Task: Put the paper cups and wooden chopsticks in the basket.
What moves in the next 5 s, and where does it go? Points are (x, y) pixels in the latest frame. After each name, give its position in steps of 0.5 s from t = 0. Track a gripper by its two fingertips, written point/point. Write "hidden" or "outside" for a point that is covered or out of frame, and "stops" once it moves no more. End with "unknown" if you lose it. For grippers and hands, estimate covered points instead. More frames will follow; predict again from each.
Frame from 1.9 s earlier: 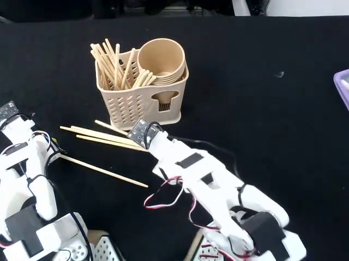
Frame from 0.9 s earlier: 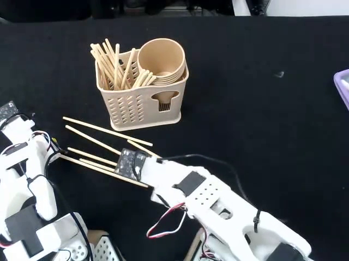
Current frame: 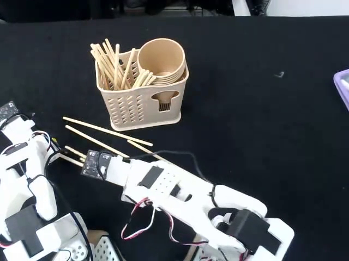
wooden chopstick: (108, 168) (108, 169) (107, 171) (106, 170) (103, 173) (103, 173) (99, 174) (97, 175) (97, 176) (101, 165) (115, 161)
wooden chopstick: (125, 175) (125, 175) (124, 175) (124, 175) (129, 159) (127, 171) hidden hidden hidden hidden hidden
wooden chopstick: (102, 172) (101, 173) (100, 175) (100, 175) (95, 183) (95, 184) (95, 184) (95, 184) (94, 183) (98, 168) (112, 167)
left gripper: (32, 153)/(37, 150) (32, 153)/(37, 150) (32, 153)/(37, 150) (32, 153)/(37, 150) (32, 153)/(37, 150) (24, 158)/(29, 154) (13, 166)/(18, 162) (8, 170)/(12, 165) stops
right gripper: (119, 181)/(126, 169) (119, 181)/(126, 168) (119, 181)/(126, 168) (122, 177)/(124, 172) (121, 158)/(123, 153) (117, 172)/(121, 163) (115, 180)/(121, 167) (110, 185)/(117, 171) (107, 187)/(112, 177) (109, 172)/(112, 167) (117, 170)/(122, 161)

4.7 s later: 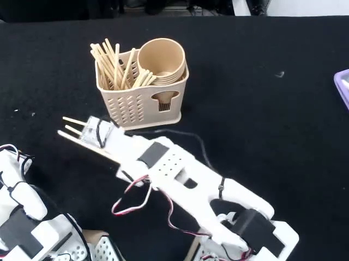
wooden chopstick: (105, 152) (122, 167) (121, 168) (119, 166) (116, 163) (115, 163) (115, 165) (115, 167) (100, 109) (92, 71) (87, 40)
wooden chopstick: (103, 153) (118, 176) (118, 176) (117, 175) (117, 173) (116, 172) (115, 170) (114, 169) (99, 111) (91, 72) (86, 40)
right gripper: (111, 157)/(113, 153) (122, 179)/(128, 167) (117, 181)/(124, 167) (112, 173)/(117, 163) (108, 165)/(111, 159) (108, 163)/(111, 159) (112, 167)/(114, 162) (115, 170)/(117, 165) (120, 134)/(124, 130) (107, 92)/(112, 88) (90, 52)/(96, 48)

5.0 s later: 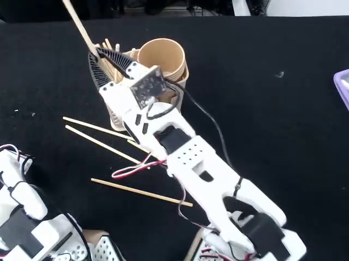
wooden chopstick: (108, 147) (108, 147) (108, 147) (108, 147) (108, 147) (108, 147) (104, 156) (102, 160) (104, 158) (107, 154) (109, 152)
wooden chopstick: (168, 163) (168, 163) (168, 163) (168, 163) hidden hidden hidden (170, 183) (169, 182) (169, 180) hidden
wooden chopstick: (87, 40) (102, 63) (110, 76) stops
wooden chopstick: (86, 40) (100, 64) (109, 78) stops
right gripper: (90, 51)/(96, 47) (92, 57)/(104, 48) (105, 73)/(121, 60) (124, 128)/(136, 115) (125, 154)/(134, 140) (124, 159)/(131, 148) (119, 163)/(125, 152) (118, 168)/(125, 156) (122, 166)/(129, 154) (124, 158)/(132, 145) (124, 158)/(133, 145)

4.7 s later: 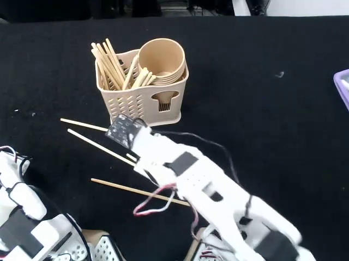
wooden chopstick: (109, 152) (109, 152) (109, 153) (111, 154) (115, 155) stops
wooden chopstick: (169, 179) hidden hidden (170, 179) (173, 181) (173, 181) hidden (172, 182) hidden (141, 163) hidden
right gripper: (125, 154)/(134, 141) (124, 161)/(132, 148) (123, 164)/(129, 154) (123, 160)/(129, 151) (123, 155)/(131, 142) (130, 170)/(138, 158) (130, 171)/(137, 160) (122, 157)/(127, 150) (108, 149)/(117, 137) (109, 163)/(119, 150) (116, 164)/(125, 153)

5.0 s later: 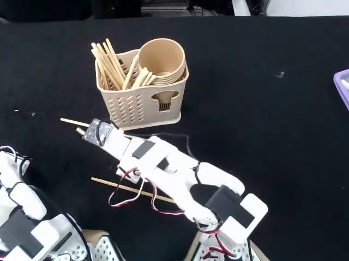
wooden chopstick: (115, 157) (113, 159) (114, 159) (114, 147) (97, 92) (83, 50) (82, 27) (50, 50) (44, 57) stops
wooden chopstick: hidden (135, 167) (137, 168) (139, 162) (125, 114) (112, 69) (106, 40) (111, 42) (117, 53) (125, 70) (129, 82)
left gripper: (6, 171)/(10, 167) (6, 171)/(10, 167) (6, 171)/(10, 167) (6, 171)/(10, 167) (6, 171)/(10, 167) (6, 171)/(10, 167) (6, 171)/(10, 167) (6, 171)/(10, 167) (6, 171)/(10, 167) (4, 170)/(9, 165) (6, 149)/(13, 145)
right gripper: (116, 164)/(125, 153) (118, 163)/(122, 158) (118, 163)/(121, 158) (116, 150)/(119, 145) (117, 115)/(122, 108) (113, 80)/(119, 72) (104, 44)/(110, 40) (109, 51)/(115, 48) (112, 57)/(121, 51) (117, 61)/(133, 51) (130, 87)/(149, 76)

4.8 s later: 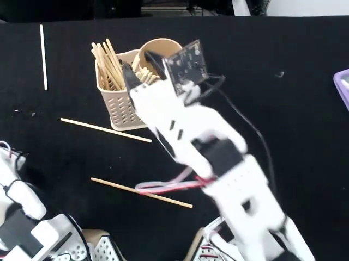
wooden chopstick: (44, 57) (44, 57) (44, 57) (44, 57) (44, 57) (40, 62) (19, 95) hidden hidden hidden (24, 168)
left gripper: (2, 167)/(7, 163) (11, 123)/(22, 119) (19, 79)/(37, 74) (31, 80)/(50, 75) (37, 81)/(52, 77) (40, 82)/(44, 81) (18, 107)/(22, 105) outside outside outside (13, 185)/(30, 179)
right gripper: (124, 63)/(145, 52) (139, 124)/(154, 113) (155, 185)/(162, 174) stops

